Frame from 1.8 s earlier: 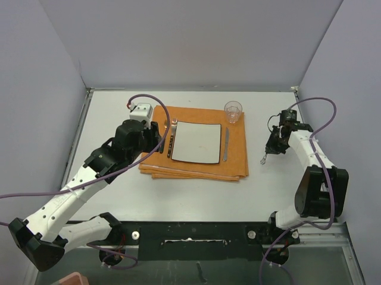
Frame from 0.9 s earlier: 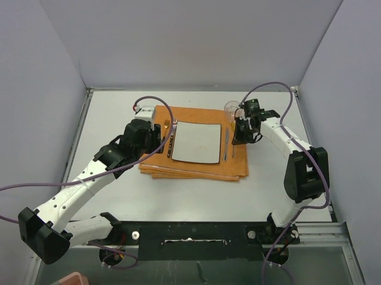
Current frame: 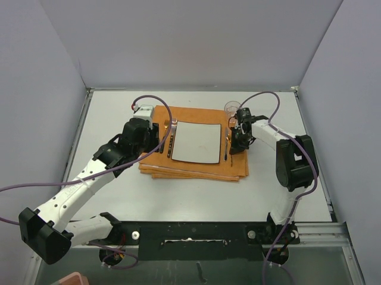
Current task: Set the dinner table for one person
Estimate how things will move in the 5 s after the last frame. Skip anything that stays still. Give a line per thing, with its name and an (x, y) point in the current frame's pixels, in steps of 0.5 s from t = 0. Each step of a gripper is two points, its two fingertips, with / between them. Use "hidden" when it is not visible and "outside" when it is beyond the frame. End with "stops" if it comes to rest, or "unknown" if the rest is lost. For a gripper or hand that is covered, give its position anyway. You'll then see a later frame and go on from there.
robot's right gripper: (231, 153)/(233, 153) (233, 146)/(234, 146) (230, 146)/(237, 148) (234, 145)/(243, 147) (235, 145)/(238, 146) (231, 147)/(236, 148) (232, 147)/(234, 147) (231, 147)/(233, 147) (230, 147)/(232, 147) (226, 146)/(234, 146) (231, 132)/(239, 133)

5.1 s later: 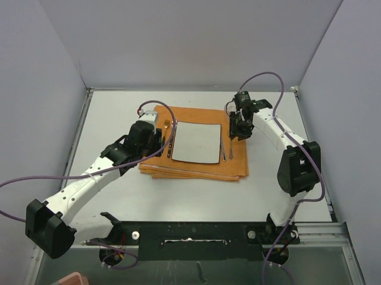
robot's right gripper: (232, 139)/(239, 139) (224, 149)/(229, 149) (218, 149)/(222, 148) (219, 148)/(223, 147) (226, 144)/(230, 143) (226, 146)/(230, 145) (223, 148)/(227, 147) (222, 150)/(226, 149) (221, 150)/(225, 149) (223, 149)/(225, 149) (224, 149)/(226, 148)

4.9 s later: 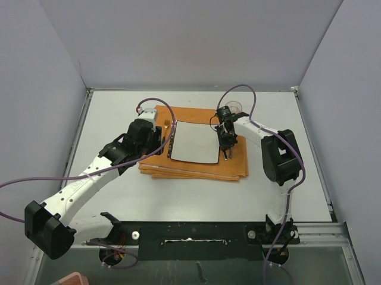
robot's left gripper: (150, 143)/(161, 144) (150, 143)/(160, 144) (150, 143)/(161, 144) (150, 143)/(160, 144) (150, 142)/(160, 144) (151, 142)/(160, 144) (159, 142)/(160, 142) (160, 137)/(162, 137) (156, 136)/(158, 136) (153, 133)/(155, 133) (152, 133)/(154, 133)
robot's right gripper: (224, 149)/(226, 149) (228, 147)/(230, 147) (228, 147)/(230, 147) (225, 146)/(227, 146) (222, 146)/(229, 146) (224, 140)/(227, 140) (242, 156)/(244, 156) (239, 165)/(241, 165) (236, 169)/(238, 169) (238, 168)/(240, 168) (242, 164)/(244, 164)

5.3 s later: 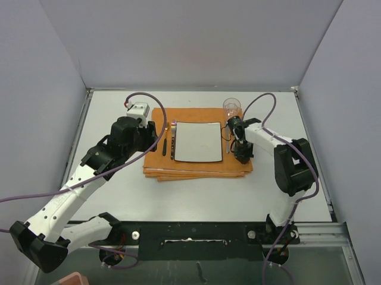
robot's left gripper: (146, 136)/(158, 138) (136, 135)/(149, 137) (128, 142)/(142, 144) (116, 131)/(143, 138) (109, 131)/(136, 137) (111, 127)/(139, 133) (102, 104)/(128, 106) (102, 119)/(126, 117) (110, 135)/(131, 136) (111, 142)/(131, 144) (111, 146)/(132, 147)
robot's right gripper: (243, 162)/(245, 162) (241, 127)/(261, 126) (247, 141)/(272, 137) (249, 137)/(274, 132) (247, 128)/(275, 121) (252, 118)/(280, 112) (250, 96)/(276, 93) (249, 112)/(272, 112) (248, 117)/(269, 115) (248, 139)/(269, 137) (248, 142)/(269, 140)

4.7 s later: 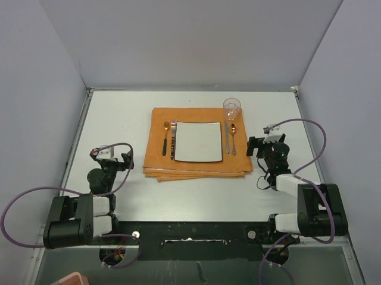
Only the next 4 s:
robot's right gripper: (249, 142)/(270, 140) (246, 143)/(267, 140) (244, 143)/(264, 140) (244, 147)/(265, 143) (249, 152)/(268, 149) (246, 151)/(265, 146) (243, 150)/(262, 145) (245, 149)/(265, 145) (245, 148)/(265, 145)

